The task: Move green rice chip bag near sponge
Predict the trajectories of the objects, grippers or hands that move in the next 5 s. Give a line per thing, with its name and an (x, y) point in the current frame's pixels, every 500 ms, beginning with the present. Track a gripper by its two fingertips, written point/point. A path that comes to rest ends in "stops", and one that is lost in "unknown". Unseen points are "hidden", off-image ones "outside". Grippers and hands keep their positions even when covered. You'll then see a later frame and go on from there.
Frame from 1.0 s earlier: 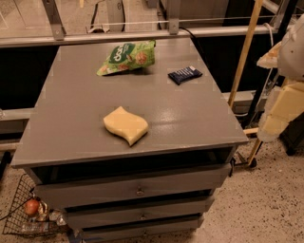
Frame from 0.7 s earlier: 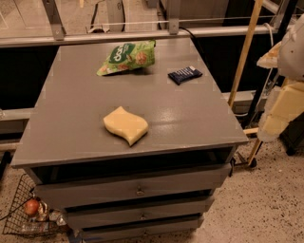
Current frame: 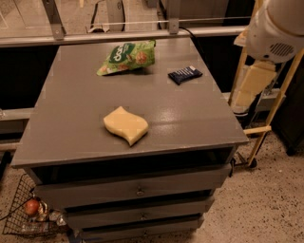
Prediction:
robot gripper: (237, 111)/(235, 43) (219, 96)/(226, 32) (217, 93)/(226, 29) (206, 86)/(217, 25) (180, 70)/(194, 15) (160, 67)/(170, 16) (144, 71)/(153, 22) (141, 71)/(147, 27) (142, 72)/(145, 29) (141, 67)/(143, 39) (141, 62)/(143, 44)

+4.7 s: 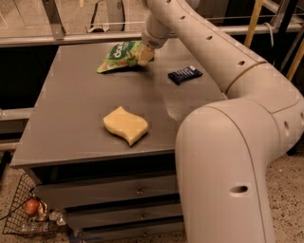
green rice chip bag: (128, 56) (127, 55) (126, 50) (123, 45) (115, 47) (106, 56) (100, 74) (101, 92) (103, 97) stops
robot gripper: (141, 65)/(143, 43) (140, 60)/(142, 45) (140, 53)/(142, 40) (139, 47)/(142, 32) (134, 50)/(136, 33) (126, 59)/(128, 40) (122, 77)/(124, 57) (123, 94)/(125, 74) (125, 98)/(127, 78) (124, 98)/(126, 77) (124, 104)/(128, 64)

